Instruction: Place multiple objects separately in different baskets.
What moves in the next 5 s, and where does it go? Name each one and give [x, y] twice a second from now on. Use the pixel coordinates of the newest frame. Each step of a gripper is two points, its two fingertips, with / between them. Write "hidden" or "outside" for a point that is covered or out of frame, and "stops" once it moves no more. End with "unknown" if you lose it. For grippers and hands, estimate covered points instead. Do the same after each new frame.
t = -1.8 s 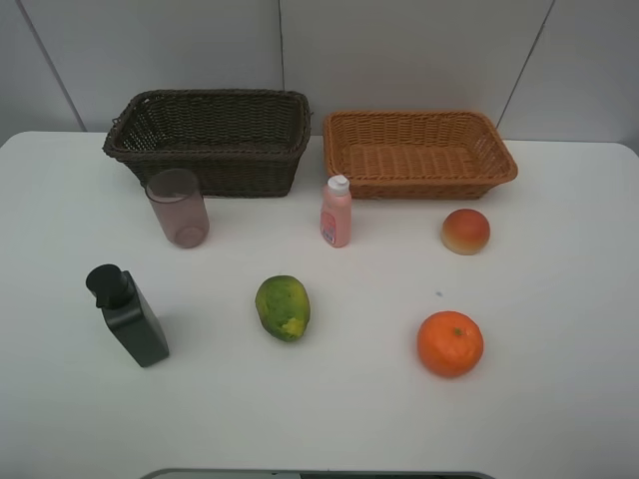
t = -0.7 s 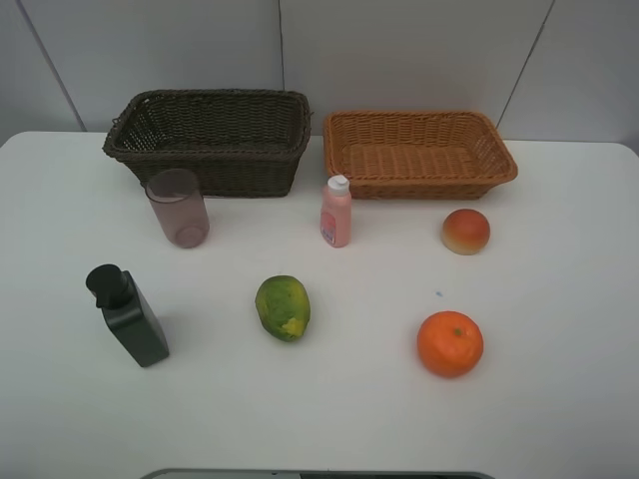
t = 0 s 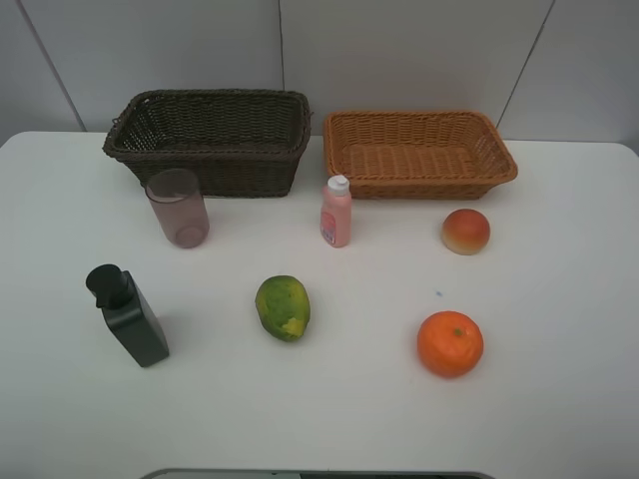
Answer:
red-yellow peach: [465, 232] [465, 232] [465, 232] [465, 232] [465, 232] [466, 232] [468, 232] [469, 233] [479, 219] [484, 184] [476, 118]
black robot gripper: outside outside [590, 234]/[637, 232] [527, 228]/[582, 225] [464, 223]/[525, 219] [440, 225]/[500, 220] [442, 233]/[497, 227] [443, 237]/[494, 231] [451, 223]/[505, 216] [455, 187]/[512, 180] [448, 122]/[503, 114]

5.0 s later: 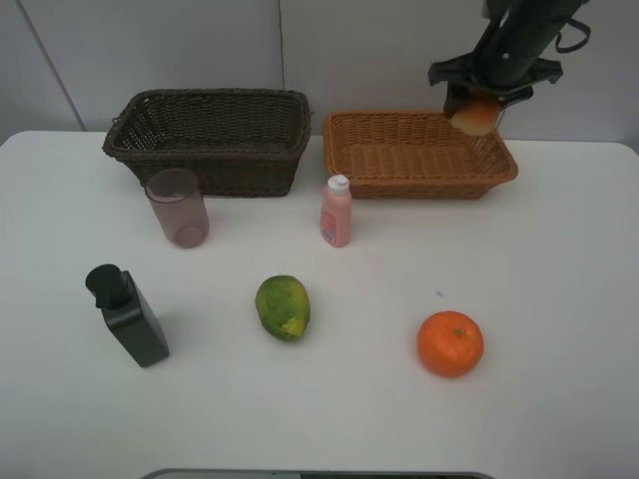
red-yellow peach: [475, 113] [448, 138] [440, 145] [448, 138] stops
black robot gripper: [447, 117]/[502, 109] [420, 137]/[477, 130] [410, 166]/[473, 158] [414, 203]/[486, 191] [412, 261]/[493, 250] [407, 316]/[495, 308] [407, 333]/[493, 326] [407, 350]/[492, 344] [409, 362]/[486, 356] [413, 364]/[483, 357] [414, 365]/[483, 358]

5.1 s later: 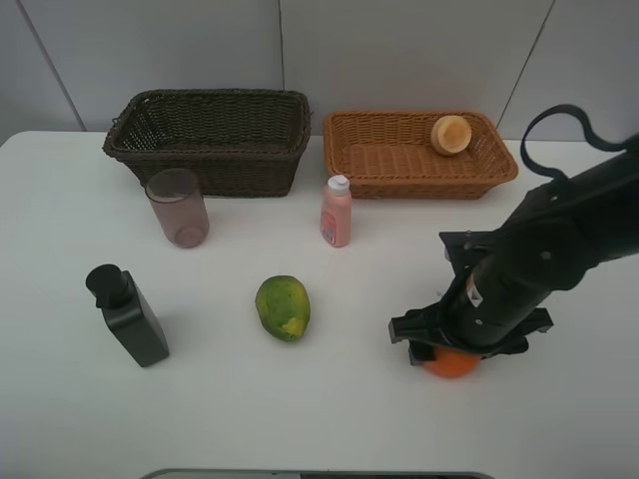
orange: [450, 345] [455, 262] [459, 179] [446, 124] [421, 128] stops
black robot gripper: [414, 365]/[483, 358] [419, 282]/[487, 272] [423, 198]/[492, 186] [414, 141]/[475, 128] [394, 145]/[447, 134] [387, 147]/[441, 134] [392, 155]/[452, 136] [391, 158]/[456, 132] [345, 191]/[410, 158] [308, 191]/[368, 162] [311, 209]/[367, 181]

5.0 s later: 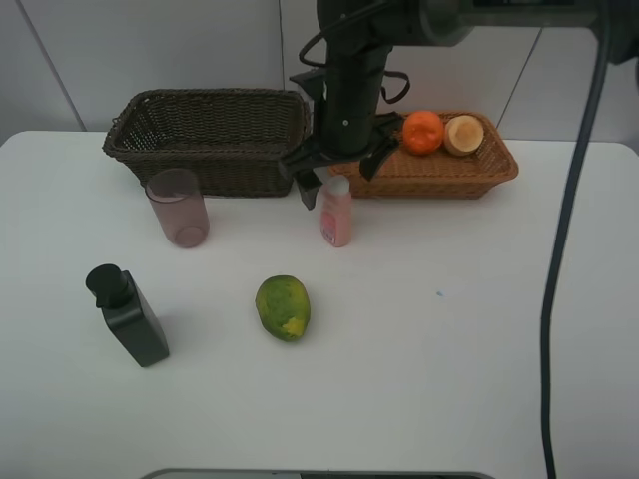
pink bottle with white cap: [336, 212] [337, 212] [337, 211] [333, 196] [316, 140] [290, 88] [259, 92] [252, 117] [243, 133] stops
black robot gripper: [310, 209]/[367, 180] [322, 212]/[356, 196] [327, 208]/[352, 194] [323, 192]/[350, 179] [306, 132]/[335, 119] [280, 79]/[311, 70] [251, 86]/[279, 79] [245, 111]/[271, 103] [232, 115]/[285, 103] [246, 129]/[307, 111] [262, 200]/[328, 166]

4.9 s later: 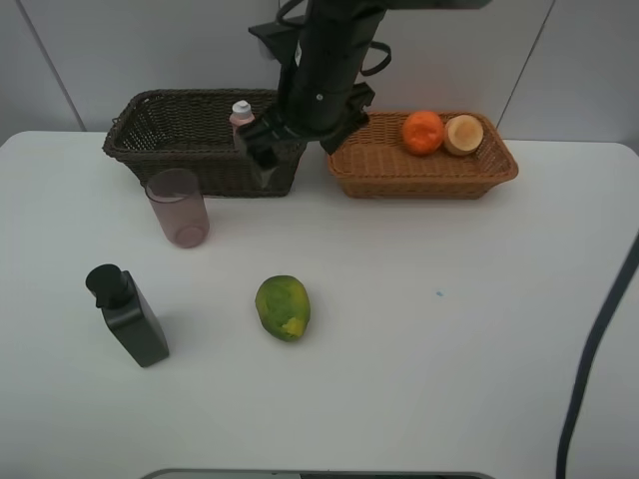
green mango: [283, 307] [283, 307] [283, 307] [283, 307] [282, 305] [281, 294] [279, 283] [299, 236] [344, 147] [367, 126] [370, 136]
black robot gripper: [265, 187]/[329, 154] [248, 270]/[323, 232] [244, 300]/[321, 266] [245, 315]/[322, 282] [247, 323]/[321, 291] [248, 310]/[315, 282] [249, 297]/[308, 273] [271, 247]/[325, 227] [318, 157]/[369, 140] [344, 130]/[390, 121] [351, 139]/[396, 132]

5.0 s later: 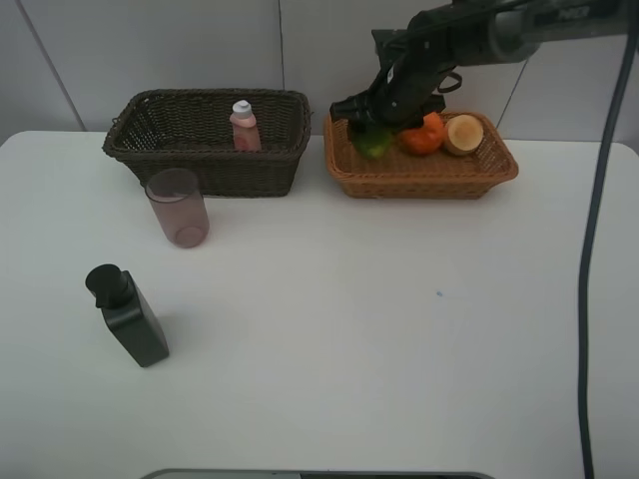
green mango: [370, 136] [366, 139] [362, 143] [364, 146] stops
black robot gripper: [351, 139]/[395, 132] [349, 143]/[398, 137] [347, 146]/[401, 142] [351, 134]/[408, 125] [358, 125]/[419, 112] [406, 129]/[478, 118] [563, 161]/[637, 157] outside outside outside outside

